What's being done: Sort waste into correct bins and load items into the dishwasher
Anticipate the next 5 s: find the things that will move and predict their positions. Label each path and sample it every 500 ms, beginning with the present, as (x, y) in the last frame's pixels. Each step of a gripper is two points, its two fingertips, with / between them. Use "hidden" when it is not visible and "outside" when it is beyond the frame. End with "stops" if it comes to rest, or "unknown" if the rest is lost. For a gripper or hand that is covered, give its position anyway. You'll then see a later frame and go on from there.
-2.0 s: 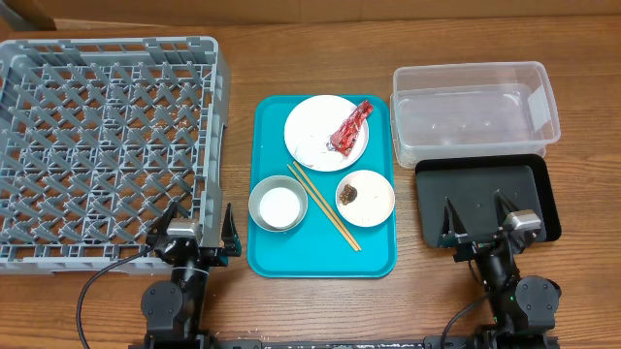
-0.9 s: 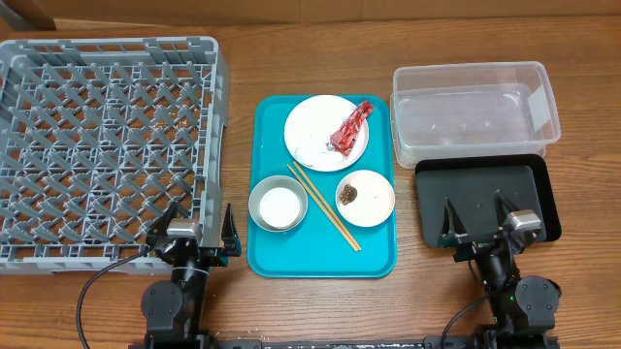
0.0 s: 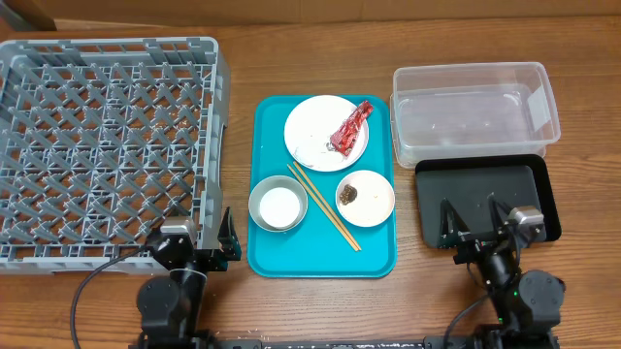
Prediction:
red wrapper: (350, 128) (350, 128) (350, 128) (350, 128) (350, 128) hidden (356, 101) (408, 121) hidden (423, 123) (423, 123)
crumpled white napkin: (316, 150) (316, 150) (316, 150) (316, 150) (316, 150) (316, 150) (316, 150) (316, 150) (316, 150) (322, 142) (353, 101)
robot's right gripper: (444, 201)/(489, 196) (445, 163)/(491, 167) (412, 125)/(455, 124) (320, 126)/(365, 114) (318, 137)/(356, 139) (328, 142)/(352, 145) (353, 141)/(353, 141) (430, 105)/(444, 112) (356, 113)/(394, 111) (312, 158)/(343, 146) (336, 151)/(337, 151)

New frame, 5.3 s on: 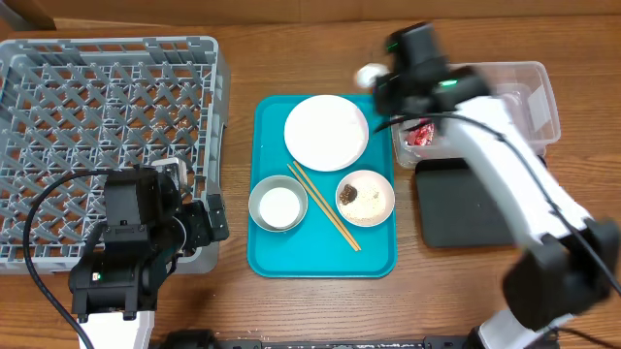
crumpled white napkin: (372, 77) (438, 96) (437, 130) stops
pink bowl: (365, 198) (365, 198) (365, 198) (365, 198) (365, 198) (367, 201) (381, 196) (424, 180) (449, 181) (474, 179) (483, 181)
white rice: (364, 202) (364, 202) (364, 202) (364, 202) hidden hidden (380, 200) (428, 190) (455, 206) (467, 212) (470, 209)
brown food scrap: (348, 194) (348, 194) (348, 194) (348, 194) hidden hidden hidden hidden (475, 221) stops
robot's right gripper: (391, 95)/(391, 95) (424, 109)/(459, 118) (438, 128)/(472, 135) (348, 197)/(379, 186) (332, 213)/(348, 208) (342, 218)/(344, 217) (348, 201)/(349, 201) (409, 162)/(409, 162) (444, 171)/(444, 171) (493, 162)/(492, 163) (503, 161)/(502, 161)

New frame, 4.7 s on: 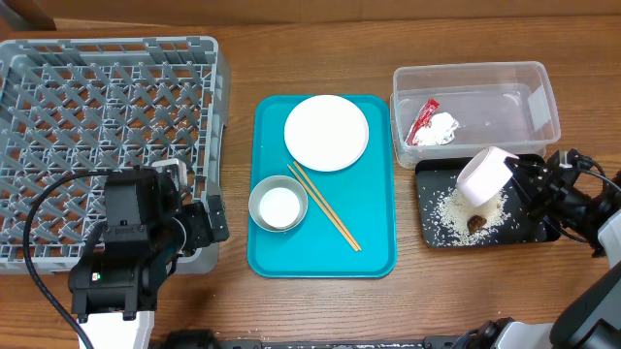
pink bowl: (485, 176) (481, 183) (442, 163) (370, 136) (330, 132) stops
white cup: (279, 207) (279, 207) (279, 207) (279, 207) (279, 207) (279, 207) (279, 207) (287, 203) (298, 173) (307, 130) (299, 138)
robot's left gripper: (171, 215)/(223, 206) (171, 215)/(223, 206) (171, 214)/(223, 206) (171, 214)/(223, 205) (171, 214)/(223, 205) (171, 214)/(223, 205) (172, 214)/(224, 205) (172, 214)/(224, 205) (178, 206)/(229, 198) (271, 138)/(297, 155) (308, 124)/(322, 162)
robot's right gripper: (502, 162)/(502, 162) (492, 169)/(492, 169) (450, 165)/(450, 165) (343, 141)/(343, 141) (317, 158)/(319, 157) (307, 160)/(326, 146) (292, 199)/(306, 191) (304, 206)/(307, 204) (319, 160)/(320, 160) (335, 135)/(335, 135) (327, 144)/(327, 144)

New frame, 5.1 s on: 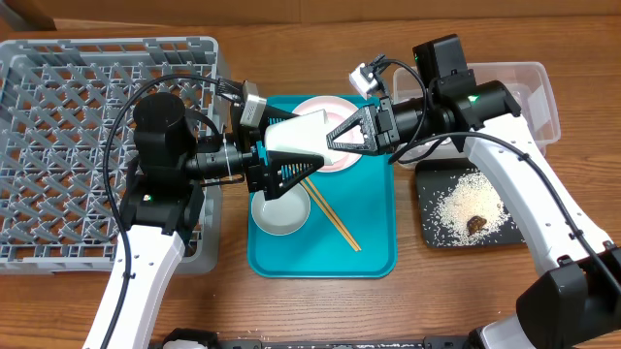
white cup: (298, 139) (302, 139) (282, 146) (191, 173) (124, 211) (125, 208) (121, 204) stops
grey bowl: (280, 207) (280, 207) (280, 207) (280, 207) (280, 207) (280, 207) (280, 207) (280, 205) hidden (151, 110) (134, 112)
robot's left gripper: (308, 123)/(321, 160) (310, 129)/(319, 154) (289, 140)/(306, 152) (160, 186)/(186, 172) (103, 215)/(132, 196) (106, 213)/(147, 184) (216, 160)/(264, 160) (298, 211)/(318, 219) (283, 146)/(283, 146) (165, 110)/(165, 110) (140, 115)/(141, 114)
robot's right gripper: (326, 145)/(326, 145) (326, 145)/(326, 145) (345, 148)/(362, 151) (465, 140)/(502, 151) (475, 144)/(512, 157) (473, 148)/(513, 161) (464, 147)/(515, 165) stops

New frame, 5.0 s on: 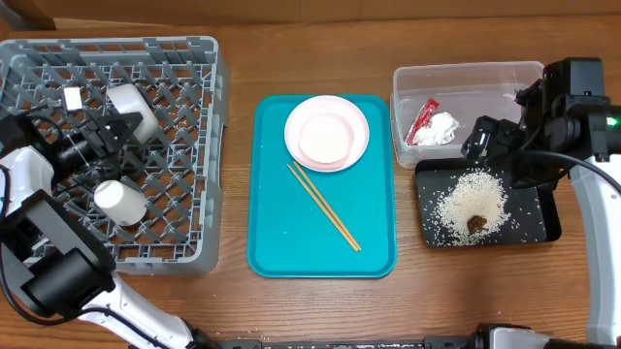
pink bowl: (326, 134) (326, 134) (326, 134) (326, 134) (291, 114) (208, 76) (167, 103) (154, 126) stops
grey bowl: (133, 112) (127, 134) (125, 142) (124, 145) stops
robot's left gripper: (140, 116)/(140, 115) (105, 148)/(99, 135) (209, 112)/(232, 118) (334, 145)/(357, 168) (337, 140)/(337, 140) (211, 72)/(211, 72) (155, 95)/(155, 91) (106, 112)/(105, 93) (151, 123)/(188, 105) (262, 188)/(307, 171) (277, 210)/(316, 198)
robot's right gripper: (464, 152)/(514, 170) (464, 153)/(514, 171) (476, 158)/(529, 179) (482, 159)/(535, 183) stops

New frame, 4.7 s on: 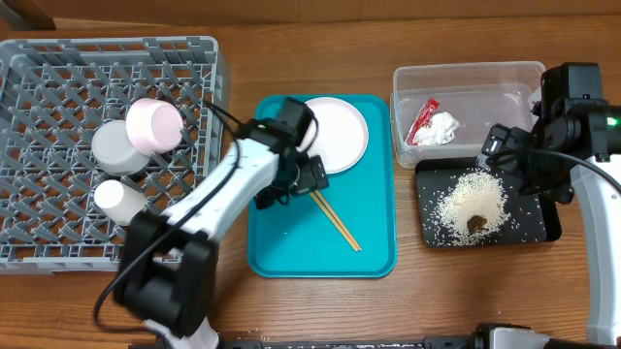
wooden chopstick: (322, 207) (316, 217) (307, 225) (280, 207) (226, 169) (186, 159) hidden hidden hidden hidden hidden
wooden chopstick: (327, 206) (328, 205) (328, 205) (328, 205) (328, 205) (328, 205) (328, 205) (325, 206) (309, 210) (261, 171) hidden
white plate: (326, 136) (326, 136) (326, 136) (326, 136) (326, 136) (326, 136) (326, 136) (329, 136) (341, 136) (346, 137) (346, 137)
robot's left gripper: (275, 199)/(318, 185) (277, 212)/(314, 200) (291, 210)/(295, 209) (284, 202)/(284, 202) (205, 136)/(205, 136) (174, 133)/(206, 134) (270, 166)/(304, 163) (308, 204)/(342, 203) (311, 216)/(312, 216) (276, 183)/(276, 183) (195, 147)/(199, 147)

